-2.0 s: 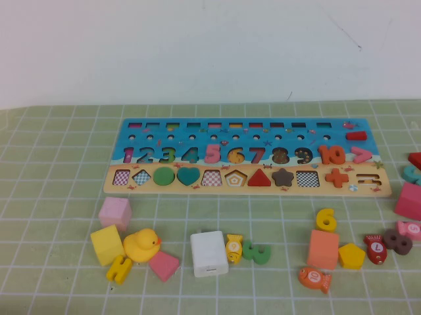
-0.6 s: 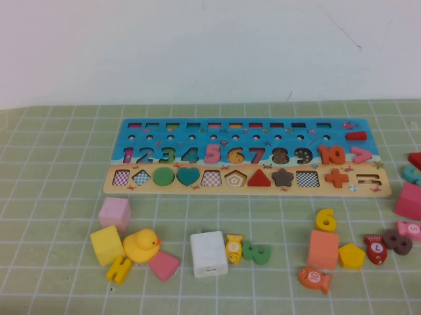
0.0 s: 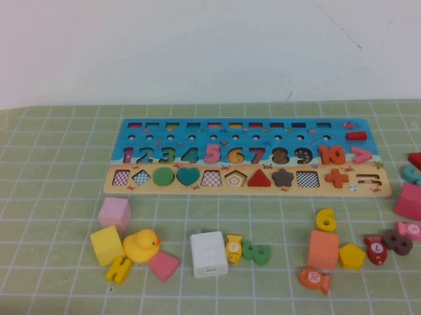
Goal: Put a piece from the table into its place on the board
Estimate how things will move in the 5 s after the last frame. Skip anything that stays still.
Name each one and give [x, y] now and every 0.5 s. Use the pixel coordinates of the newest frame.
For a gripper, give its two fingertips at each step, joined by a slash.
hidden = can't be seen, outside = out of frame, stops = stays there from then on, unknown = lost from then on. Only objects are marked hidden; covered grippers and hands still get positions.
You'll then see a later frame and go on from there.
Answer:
yellow number 6 piece: [326, 220] [326, 220] [326, 220] [326, 220] [326, 220] [326, 220] [327, 214] [309, 172] [255, 133] [245, 144] [236, 154]
robot's right gripper: outside outside outside outside [337, 189]/[352, 187] [312, 216]/[342, 215] [318, 220]/[337, 219] [303, 153]/[321, 152] [245, 136]/[260, 135] [223, 150]/[238, 148] [227, 152]/[241, 149]

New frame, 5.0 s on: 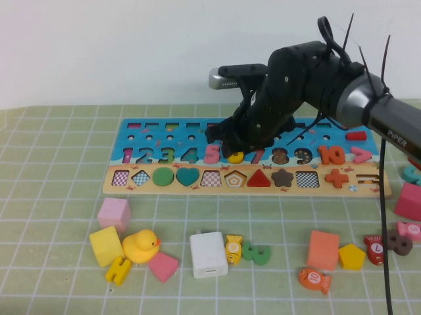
robot's right gripper: [227, 152]/[241, 149] [223, 146]/[245, 142] [263, 83]/[266, 82] outside outside outside outside outside outside outside outside

